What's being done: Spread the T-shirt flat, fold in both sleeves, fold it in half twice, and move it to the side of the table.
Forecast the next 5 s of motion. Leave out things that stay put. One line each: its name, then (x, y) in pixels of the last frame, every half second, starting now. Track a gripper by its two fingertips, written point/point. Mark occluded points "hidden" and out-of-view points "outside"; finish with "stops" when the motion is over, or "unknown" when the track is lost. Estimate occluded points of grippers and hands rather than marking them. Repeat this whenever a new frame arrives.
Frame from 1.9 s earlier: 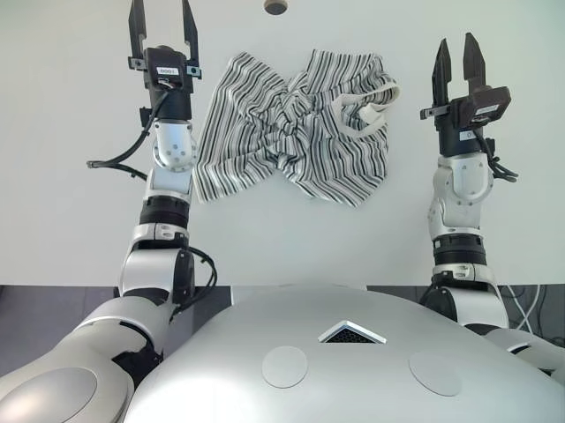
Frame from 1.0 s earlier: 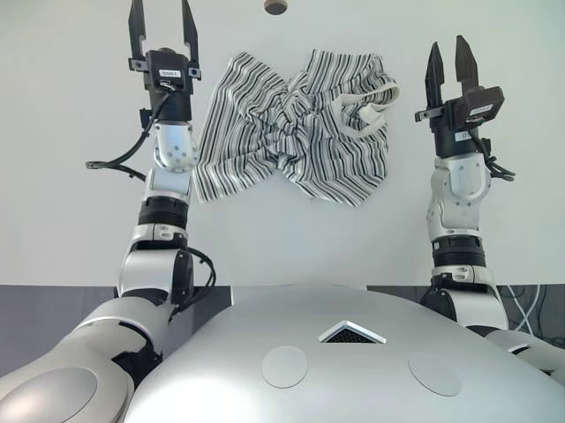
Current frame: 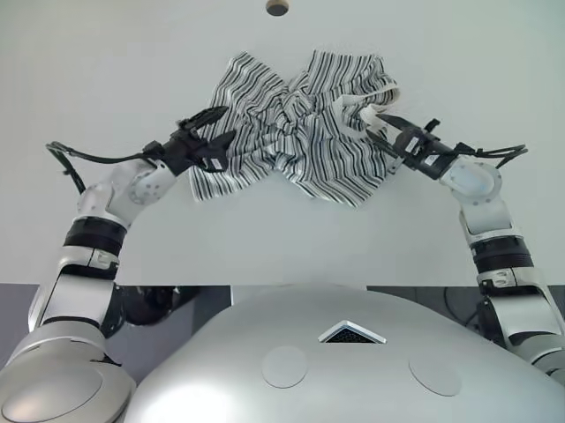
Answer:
striped T-shirt: (294, 128) (298, 138) (312, 138) (318, 138) (318, 138) (318, 138) (352, 137) (366, 137) (365, 137) (364, 137) (363, 144)
left gripper: (229, 108)/(237, 130) (228, 141)/(230, 166) (284, 174)/(287, 203) (276, 116)/(290, 154) (240, 89)/(253, 124) (214, 123)/(214, 145) (265, 198)/(262, 223) (288, 212)/(283, 237) (291, 185)/(285, 206) (294, 159)/(287, 176) (312, 115)/(309, 141)
right gripper: (365, 130)/(375, 115) (386, 127)/(394, 113) (381, 87)/(392, 73) (408, 28)/(422, 23) (393, 65)/(404, 59) (336, 174)/(341, 158) (399, 148)/(404, 131) (431, 118)/(439, 100) (442, 85)/(456, 66) (454, 52)/(473, 33) (453, 48)/(472, 28)

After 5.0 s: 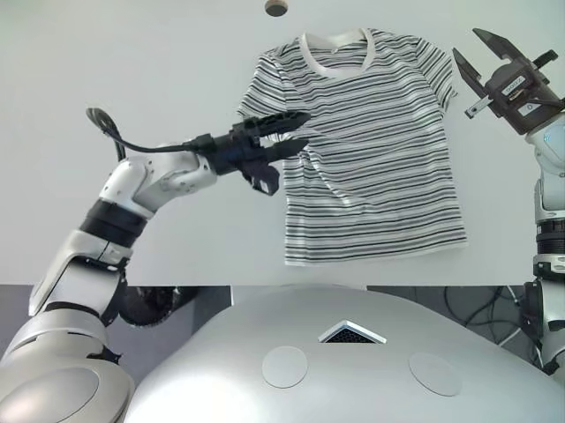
striped T-shirt: (363, 144) (363, 144) (357, 148) (348, 156) (344, 158) (343, 157) (339, 157) (331, 157) (325, 157) stops
left gripper: (312, 115)/(309, 141) (307, 160)/(299, 176) (290, 167)/(282, 184) (274, 173)/(266, 190) (278, 145)/(271, 166) (295, 95)/(291, 121) (295, 68)/(293, 96) (271, 76)/(269, 102) (260, 95)/(257, 121) (289, 155)/(290, 189) (283, 203)/(281, 229)
right gripper: (453, 48)/(472, 28) (452, 40)/(471, 20) (419, 55)/(430, 39) (457, 66)/(468, 50) (451, 114)/(460, 97) (415, 186)/(420, 169) (391, 232)/(393, 214) (382, 237)/(385, 219) (377, 224)/(380, 205) (380, 149)/(388, 131) (375, 134)/(384, 119)

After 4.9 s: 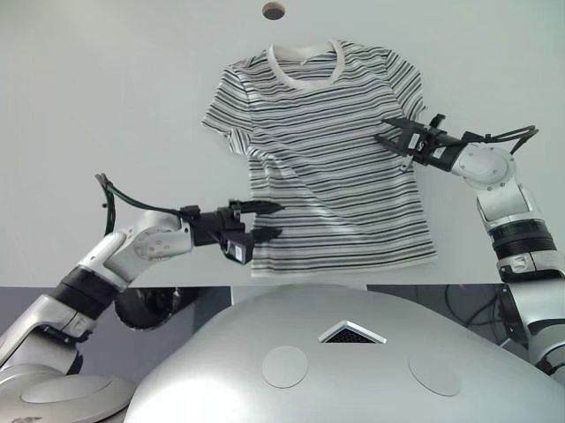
left gripper: (285, 207)/(282, 231) (274, 187)/(277, 220) (263, 167)/(272, 210) (250, 75)/(259, 103) (245, 81)/(247, 107) (210, 102)/(221, 118) (175, 123)/(194, 129) (197, 117)/(206, 120) (204, 104)/(211, 107) (222, 101)/(228, 104) (245, 101)/(250, 103)
right gripper: (373, 136)/(381, 120) (384, 130)/(393, 113) (394, 123)/(405, 107) (393, 214)/(396, 197) (395, 234)/(396, 217) (453, 160)/(464, 145) (510, 85)/(531, 74) (508, 82)/(530, 72) (504, 87)/(525, 78) (501, 86)/(522, 76) (497, 84)/(519, 74)

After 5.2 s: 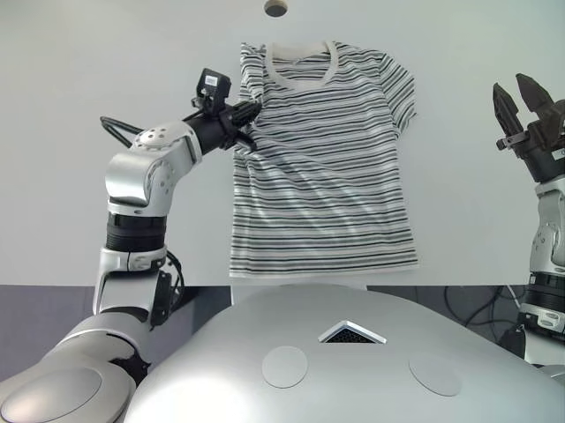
left gripper: (258, 103)/(262, 106) (292, 80)/(298, 84) (172, 0)/(201, 0) (166, 0)/(194, 0) (170, 0)/(197, 0) (180, 0)/(206, 0) (188, 0)/(213, 0) (193, 0)/(217, 1) (201, 0)/(224, 5) (222, 11)/(245, 23) (234, 29)/(256, 41)
right gripper: (495, 83)/(516, 73) (468, 95)/(487, 86) (440, 96)/(456, 90) (419, 115)/(431, 111) (414, 117)/(422, 115) (408, 113)/(414, 111) (402, 112)/(407, 110) (403, 109)/(409, 108) (396, 101)/(401, 99) (356, 108)/(360, 104) (366, 119)/(370, 115)

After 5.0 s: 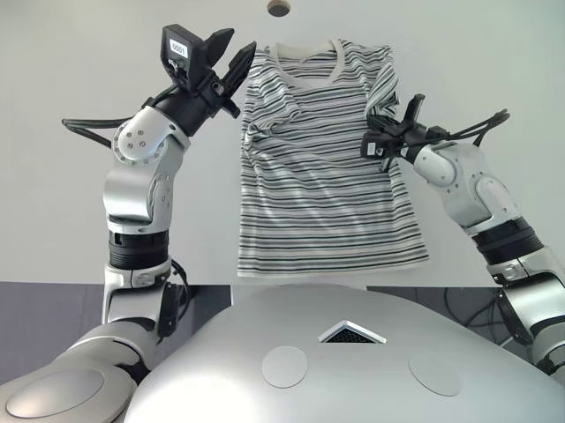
striped T-shirt: (323, 160) (328, 158) (330, 159) (330, 163) (333, 170) (335, 172) (327, 173) (319, 175) stops
left gripper: (234, 29)/(256, 41) (263, 66)/(281, 85) (269, 74)/(286, 94) (273, 87)/(287, 108) (285, 120)/(295, 141) (285, 210)/(289, 232) (266, 235)/(266, 257) (251, 214)/(253, 239) (261, 204)/(265, 227) (269, 195)/(274, 218) (266, 191)/(271, 215)
right gripper: (366, 119)/(370, 115) (397, 68)/(401, 65) (378, 87)/(382, 84) (349, 104)/(353, 97) (355, 129)/(361, 113) (401, 64)/(412, 50) (396, 75)/(407, 63) (380, 97)/(388, 85) (343, 120)/(350, 108) (319, 96)/(325, 83) (381, 129)/(388, 116)

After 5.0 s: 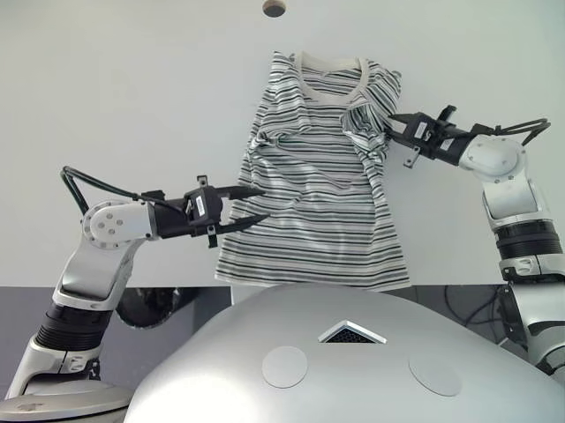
striped T-shirt: (317, 175) (316, 176) (316, 176) (316, 176) (316, 176) (316, 176) (316, 176) (316, 176) (318, 167) (323, 176) (328, 166)
left gripper: (266, 191)/(271, 215) (263, 193)/(268, 216) (246, 181)/(252, 204) (228, 194)/(235, 216) (215, 228)/(224, 250) (221, 248)/(232, 271) (234, 258)/(244, 276) (240, 263)/(246, 272) (239, 236)/(244, 242) (224, 235)/(229, 243) (212, 208)/(218, 214)
right gripper: (381, 129)/(388, 116) (356, 127)/(363, 114) (380, 132)/(387, 119) (410, 182)/(415, 166) (420, 258)/(423, 238) (409, 287)/(413, 264) (391, 280)/(397, 261) (386, 269)/(392, 259) (400, 242)/(405, 237) (431, 234)/(438, 228) (459, 193)/(466, 188)

